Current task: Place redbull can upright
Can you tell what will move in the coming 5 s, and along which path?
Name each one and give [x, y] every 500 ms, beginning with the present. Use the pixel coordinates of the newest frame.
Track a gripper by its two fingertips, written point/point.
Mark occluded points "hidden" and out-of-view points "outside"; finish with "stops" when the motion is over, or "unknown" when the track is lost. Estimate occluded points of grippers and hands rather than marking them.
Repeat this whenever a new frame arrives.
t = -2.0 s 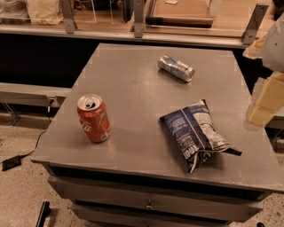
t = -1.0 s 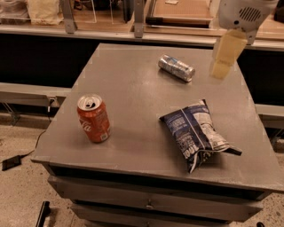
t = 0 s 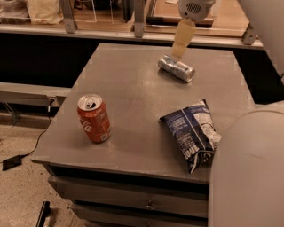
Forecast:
silver and blue Red Bull can: [176, 68] [177, 68] [177, 68] [177, 68] [177, 68] [177, 68] [177, 68] [175, 70] [177, 69] [180, 68] [186, 62]
robot gripper with yellow fingers: [175, 59]/[185, 27] [169, 59]/[182, 29] [164, 60]/[179, 30] [156, 61]/[176, 33] [151, 68]/[174, 43] [149, 75]/[175, 52] [148, 80]/[174, 58] [153, 77]/[169, 62] [157, 74]/[170, 60] [161, 69]/[171, 58] [166, 61]/[175, 51]

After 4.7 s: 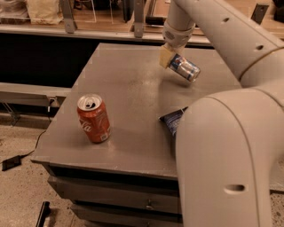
silver and blue Red Bull can: [182, 66] [188, 60] [187, 59] [185, 58] [185, 52] [183, 47] [186, 49] [192, 55] [196, 59] [199, 62] [202, 64]
robot gripper with yellow fingers: [162, 67]/[173, 56] [167, 59]/[177, 49] [166, 57]/[175, 47] [169, 52]/[174, 43] [174, 43]/[177, 34] [176, 36]/[180, 27] [180, 39]/[183, 29] [187, 46]/[190, 35] [192, 57]/[195, 38] [197, 66]/[200, 36] [203, 75]/[205, 35]

